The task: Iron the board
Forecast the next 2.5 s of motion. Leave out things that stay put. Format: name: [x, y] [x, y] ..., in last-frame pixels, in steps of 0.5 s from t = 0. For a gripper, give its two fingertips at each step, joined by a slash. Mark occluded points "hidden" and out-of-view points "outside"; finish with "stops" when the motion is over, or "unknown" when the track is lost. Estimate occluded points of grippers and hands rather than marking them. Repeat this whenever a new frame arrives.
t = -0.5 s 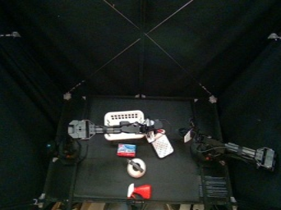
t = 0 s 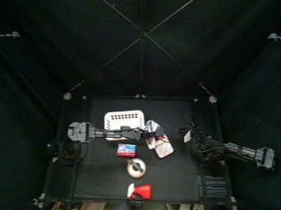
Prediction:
small toy iron: [159, 139] [162, 149] [163, 150] [161, 145] [158, 136] [155, 130]
robot's left gripper: [160, 136]/[160, 140] [163, 147]/[163, 152] [163, 147]/[163, 151] [162, 144]/[163, 149] [159, 136]/[160, 140] [157, 127]/[158, 130]

